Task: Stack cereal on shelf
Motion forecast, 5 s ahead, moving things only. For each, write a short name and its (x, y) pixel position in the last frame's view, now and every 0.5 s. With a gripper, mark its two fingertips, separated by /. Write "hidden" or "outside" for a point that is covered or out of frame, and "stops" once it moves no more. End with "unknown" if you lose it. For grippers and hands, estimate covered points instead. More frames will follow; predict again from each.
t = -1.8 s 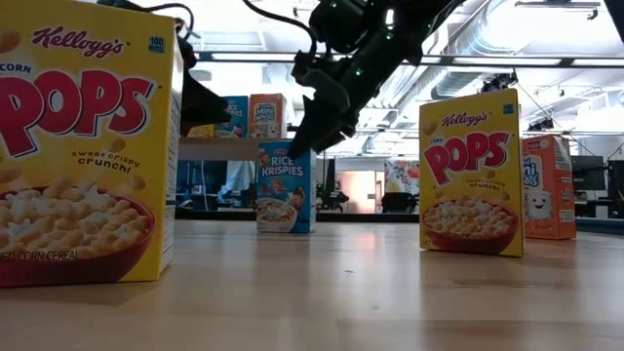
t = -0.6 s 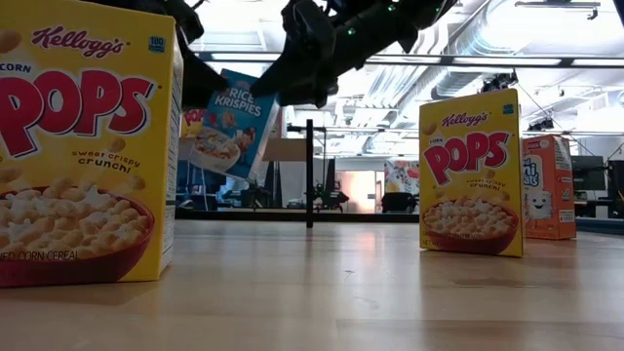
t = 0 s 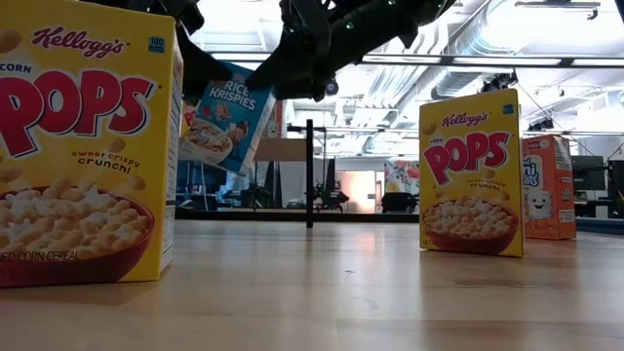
blue Rice Krispies box: (230, 118) (225, 77) (224, 91) (227, 103) (228, 107) (228, 107) stops
robot's left gripper: (238, 79)/(230, 64) (223, 40)/(218, 29) (216, 56)/(219, 53) (219, 79)/(225, 76) (203, 52)/(211, 48) (227, 44)/(228, 43) (232, 90)/(233, 90) (226, 100)/(226, 100) (222, 112)/(223, 112) (224, 109)/(224, 109) (239, 103)/(239, 103)
robot's right gripper: (247, 84)/(252, 95) (261, 23)/(269, 38) (265, 14)/(272, 29) (266, 17)/(273, 31) (274, 35)/(281, 44) (306, 88)/(307, 88) stops

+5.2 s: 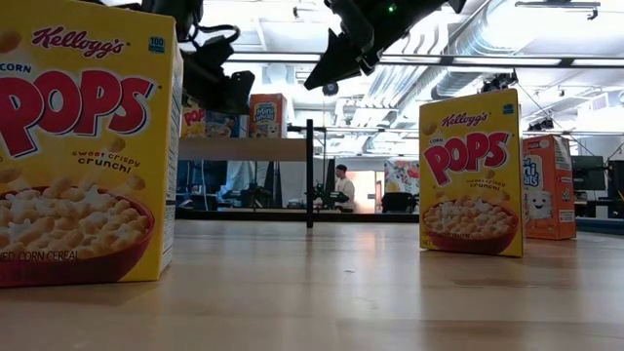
orange Mini-Wheats box: (543, 187) (543, 187) (543, 187) (543, 187) (543, 187) (543, 187) (543, 187) (543, 187) (519, 171) (435, 128) (311, 67)
robot's left gripper: (248, 103)/(248, 103) (243, 103)/(243, 103) (243, 102)/(243, 102) (218, 115)/(218, 116) (226, 114)/(226, 114) (247, 73)/(247, 73) (243, 67)/(243, 67) (241, 70)/(241, 69) (231, 85)/(231, 85) stops
robot's right gripper: (304, 86)/(304, 86) (304, 86)/(304, 86) (305, 88)/(305, 88) (307, 90)/(307, 90) (307, 90)/(307, 90) (432, 108)/(438, 113) (508, 118)/(523, 118) (517, 161)/(539, 161) (511, 172)/(523, 172) (416, 73)/(423, 80) (309, 53)/(313, 57)

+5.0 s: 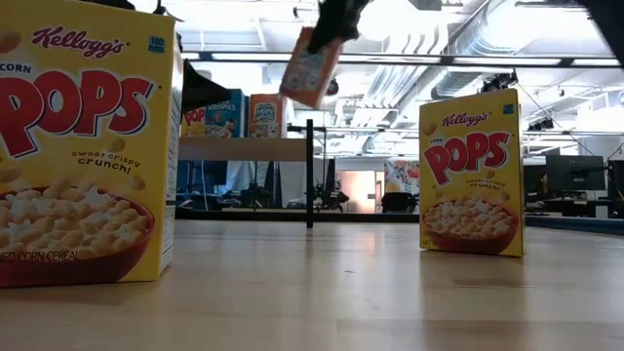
orange Mini-Wheats box: (311, 67) (293, 104) (283, 110) (278, 110) (273, 110) (267, 111) (261, 111) stops
robot's left gripper: (230, 85)/(230, 85) (230, 85)/(230, 85) (230, 85)/(230, 84) (230, 85)/(230, 85) (230, 85)/(230, 85) (230, 87)/(230, 87) (229, 92)/(229, 92) (227, 97)/(228, 96) (227, 99)/(227, 98) (225, 109)/(225, 108) (225, 109)/(225, 109)
robot's right gripper: (309, 53)/(313, 57) (289, 92)/(292, 94) (279, 86)/(286, 89) (312, 75)/(314, 77) (293, 119)/(293, 119) (282, 122)/(282, 122) (255, 101)/(255, 101) (243, 112)/(243, 112) (247, 110)/(247, 110) (240, 98)/(240, 98) (291, 62)/(291, 62)

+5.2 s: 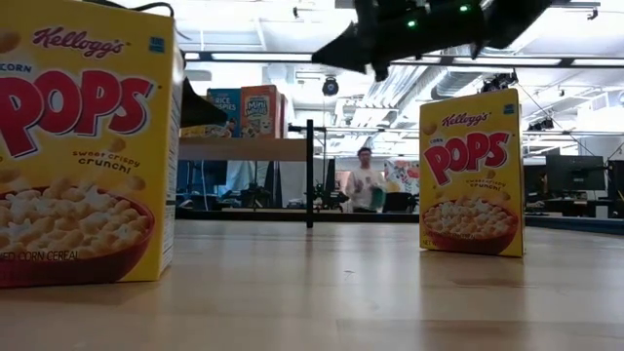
robot's left gripper: (225, 109)/(225, 109) (229, 106)/(229, 106) (234, 86)/(233, 83) (160, 68)/(148, 21) (124, 43)/outside (123, 57)/outside (90, 41)/outside (87, 41)/outside (114, 58)/outside (105, 92)/(54, 4) (117, 67)/(68, 3)
robot's right gripper: (310, 57)/(310, 57) (337, 62)/(337, 62) (347, 67)/(347, 67) (352, 74)/(352, 74) stops

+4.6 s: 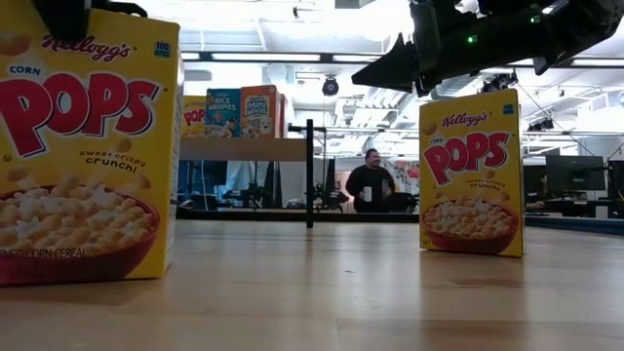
yellow Corn Pops box: (82, 143) (89, 144) (74, 137) (76, 138) (80, 141) (83, 143) (84, 143) (85, 143) (97, 109) (130, 81) (162, 86)
robot's left gripper: (106, 91)/(56, 7) (116, 58)/outside (145, 29)/outside (127, 12)/outside (116, 47)/outside (122, 52)/outside (106, 57)/outside (94, 80)/(50, 4) (115, 60)/(91, 23) (127, 36)/(113, 22) (158, 67)/(153, 64)

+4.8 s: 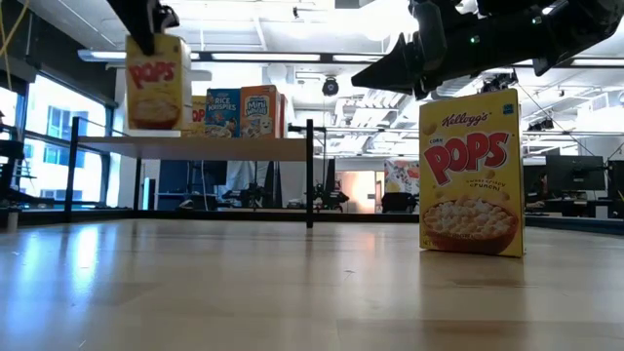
yellow Corn Pops box: (159, 82) (165, 92) (171, 101) (174, 104) (176, 105) (177, 105) (175, 108) stops
robot's left gripper: (153, 50)/(146, 43) (163, 72)/(159, 69) (165, 75)/(162, 73) (172, 79)/(170, 78) (172, 79)/(171, 78) (172, 79)/(171, 78) (170, 77)/(166, 79) (179, 57)/(179, 56) (150, 106)/(150, 106) (157, 113)/(157, 113) (160, 123)/(160, 123)

